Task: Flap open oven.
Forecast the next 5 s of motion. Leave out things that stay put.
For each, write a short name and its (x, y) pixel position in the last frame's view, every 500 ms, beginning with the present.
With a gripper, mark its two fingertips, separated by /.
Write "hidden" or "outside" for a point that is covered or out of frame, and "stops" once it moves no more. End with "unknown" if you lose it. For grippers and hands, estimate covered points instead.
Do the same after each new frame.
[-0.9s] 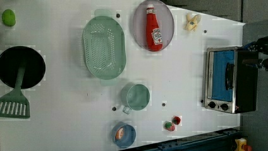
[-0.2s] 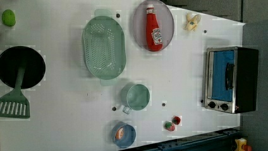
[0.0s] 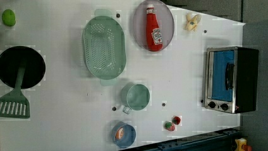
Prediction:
blue oven door with black handle: (223, 76) (223, 76) (223, 76) (223, 76) (223, 76) (223, 76) (223, 76) (219, 75) (207, 75) (201, 75) (200, 75)
black robot gripper: outside (255, 99)/(256, 98) (256, 88)/(257, 87) (248, 82)/(249, 81) (237, 79)/(238, 78) (231, 79)/(232, 78) (228, 79)/(230, 78) (219, 77)/(220, 76) (197, 76)/(198, 75) (190, 76)/(191, 75) (189, 76)/(190, 74)

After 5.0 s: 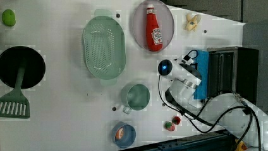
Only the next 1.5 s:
black robot gripper: (190, 76)/(191, 75) (178, 70)/(180, 68) (189, 58)/(188, 52) (215, 58)/(213, 52)

